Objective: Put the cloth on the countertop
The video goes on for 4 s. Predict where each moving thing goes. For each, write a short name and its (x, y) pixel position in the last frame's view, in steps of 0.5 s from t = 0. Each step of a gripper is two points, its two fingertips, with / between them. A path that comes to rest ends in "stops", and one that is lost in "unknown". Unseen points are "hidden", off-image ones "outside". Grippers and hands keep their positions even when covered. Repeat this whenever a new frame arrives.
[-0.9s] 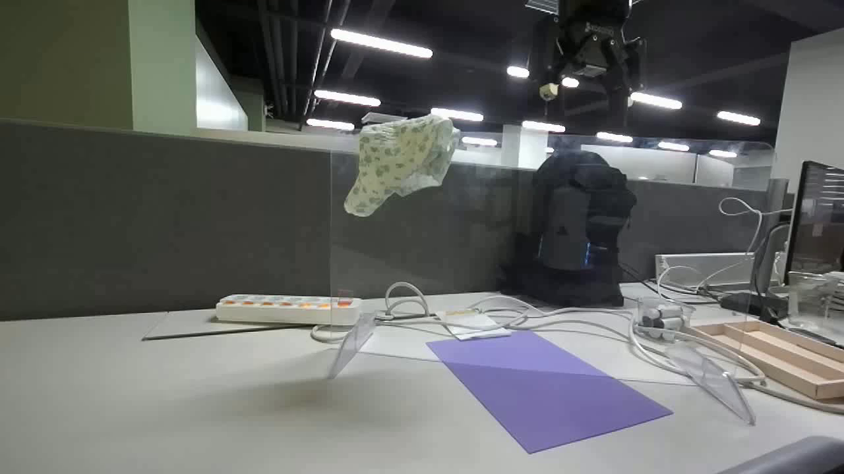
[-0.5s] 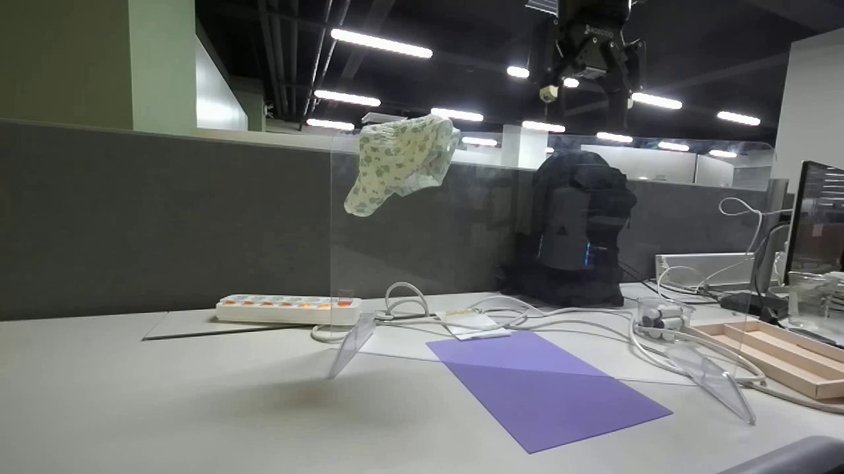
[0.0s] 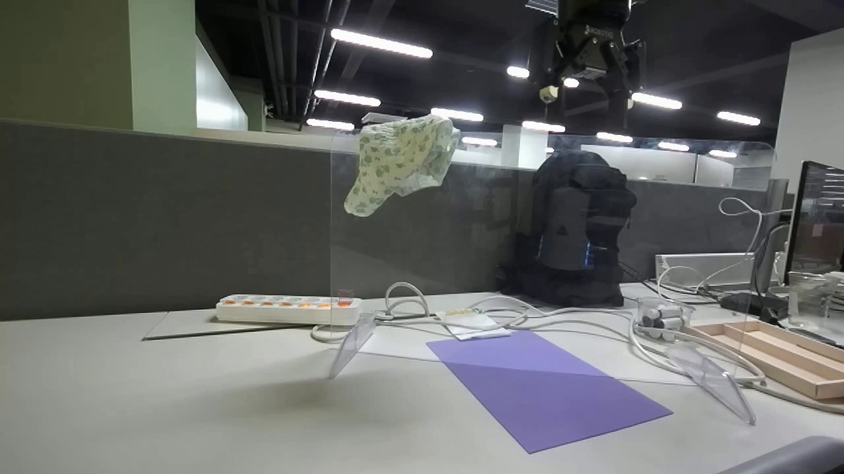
green floral cloth: (398, 159) (398, 159) (398, 159) (398, 159) (398, 159) (395, 162) (390, 162) (388, 212) (364, 352)
robot gripper: (546, 118)/(618, 130) (515, 125)/(586, 133) (514, 126)/(585, 134) (449, 102)/(509, 114) (417, 125)/(473, 133) (430, 156)/(454, 158) (423, 161)/(427, 162) (398, 183)/(403, 186) (378, 199)/(403, 203)

